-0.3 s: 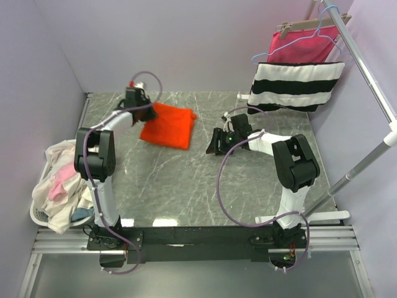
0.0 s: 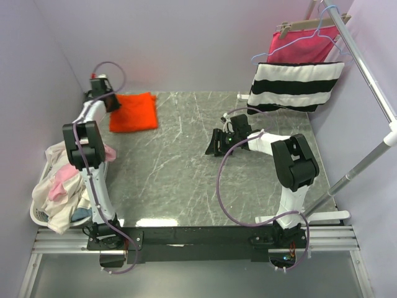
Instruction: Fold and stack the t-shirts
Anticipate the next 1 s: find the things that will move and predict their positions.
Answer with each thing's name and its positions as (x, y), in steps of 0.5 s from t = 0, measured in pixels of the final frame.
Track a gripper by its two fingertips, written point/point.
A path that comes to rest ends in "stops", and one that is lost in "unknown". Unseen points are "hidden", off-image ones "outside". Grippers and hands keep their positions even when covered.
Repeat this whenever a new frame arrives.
folded orange t-shirt: (133, 112) (106, 106) (106, 106)
robot's left gripper: (119, 107)/(119, 107) (84, 102)/(97, 96) (82, 95)/(100, 87)

